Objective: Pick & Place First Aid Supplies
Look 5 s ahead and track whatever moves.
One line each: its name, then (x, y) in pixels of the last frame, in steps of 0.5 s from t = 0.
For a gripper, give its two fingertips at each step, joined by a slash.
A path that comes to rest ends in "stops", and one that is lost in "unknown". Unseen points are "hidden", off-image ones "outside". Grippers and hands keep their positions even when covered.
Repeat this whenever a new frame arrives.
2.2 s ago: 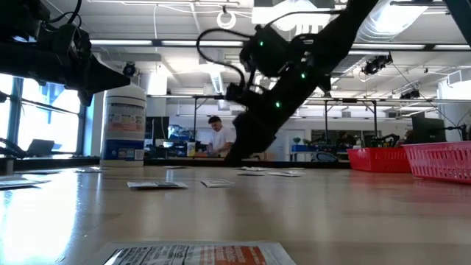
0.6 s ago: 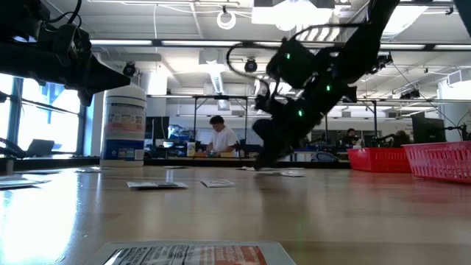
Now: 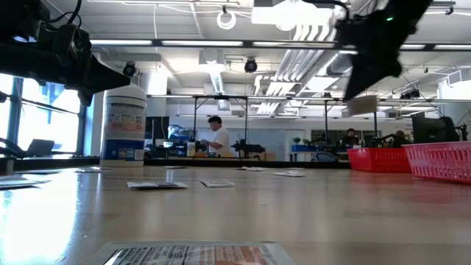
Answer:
white first aid packet: (362, 105) (431, 108) hidden hidden hidden hidden hidden hidden hidden hidden hidden
robot's right gripper: (350, 101)/(350, 101) (431, 130)/(431, 130) (429, 153)/(430, 153) (416, 129)/(421, 129) (292, 54)/(296, 59) (280, 144)/(284, 145) (288, 174)/(290, 173) (288, 165)/(287, 164) (291, 178)/(290, 176) (290, 162)/(289, 160) (298, 187)/(297, 184)

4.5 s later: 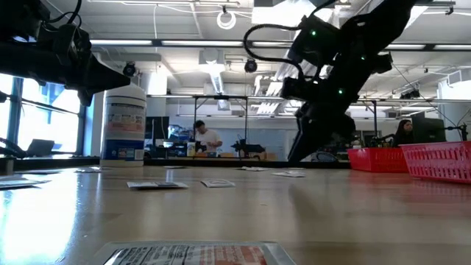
white first aid packet: (289, 174) (284, 174) (278, 174) (275, 174) stops
robot's right gripper: (290, 162)/(289, 160) (298, 187)/(297, 184) (291, 180)/(291, 180) (278, 146)/(278, 146) (260, 162)/(263, 161) (256, 177)/(260, 174) (261, 180)/(261, 180) (263, 143)/(263, 143) (258, 163)/(262, 161) (261, 182)/(266, 180) (267, 181)/(267, 181)

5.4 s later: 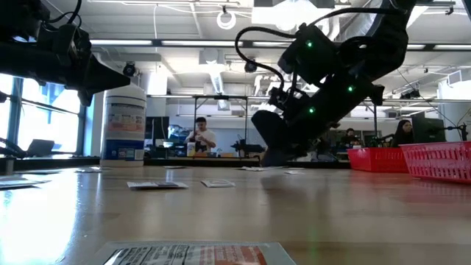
white first aid packet: (276, 167) (305, 114) (366, 120) (376, 144) hidden hidden hidden hidden hidden hidden hidden
robot's right gripper: (262, 164)/(262, 164) (294, 111)/(294, 111) (358, 123)/(358, 123) (365, 142)/(366, 142) (350, 138)/(359, 139) (302, 130)/(306, 131) (291, 170)/(295, 170) (291, 177)/(294, 177) (283, 151)/(282, 152) (279, 142)/(280, 141) (271, 154)/(275, 153)

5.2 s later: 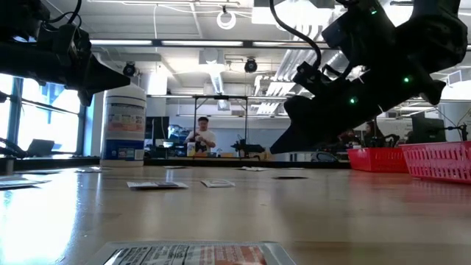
small flat sachet: (290, 177) (290, 177) (290, 176) (290, 175) (306, 139) (351, 124) (372, 128) hidden hidden hidden hidden
robot's right gripper: (271, 151)/(277, 150) (262, 166)/(271, 161) (275, 186)/(280, 185) (276, 178)/(276, 178) (285, 125)/(285, 125) (349, 117)/(349, 117) (367, 135)/(368, 135) (358, 138)/(367, 138) (326, 115)/(330, 117) (362, 89)/(362, 89) outside

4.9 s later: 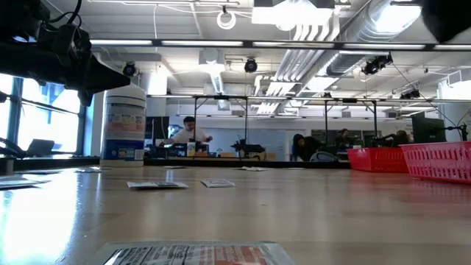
printed foil sachet: hidden hidden hidden (462, 205) (426, 201) (387, 196) (369, 194) (364, 193) (353, 191) (344, 189) (341, 188)
robot's right gripper: outside outside outside outside (310, 136)/(310, 136) (369, 160)/(363, 160) (429, 206)/(396, 197) (400, 202)/(380, 197) (378, 198)/(377, 198) (366, 166)/(365, 166) (350, 150)/(338, 148)

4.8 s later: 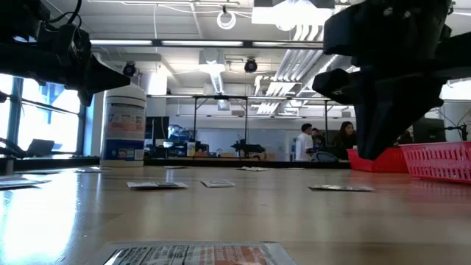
printed foil sachet: (341, 188) (341, 187) (340, 186) (338, 182) (332, 167) (331, 131) (344, 106) (358, 128) hidden hidden hidden
robot's right gripper: (366, 159)/(362, 158) (329, 177)/(315, 172) (320, 192)/(311, 186) (318, 206)/(314, 202) (312, 202)/(312, 202) (309, 125)/(309, 125) (341, 105)/(341, 105) (361, 126)/(361, 126) (375, 154)/(377, 153) (347, 133)/(352, 130) (290, 131)/(294, 131)

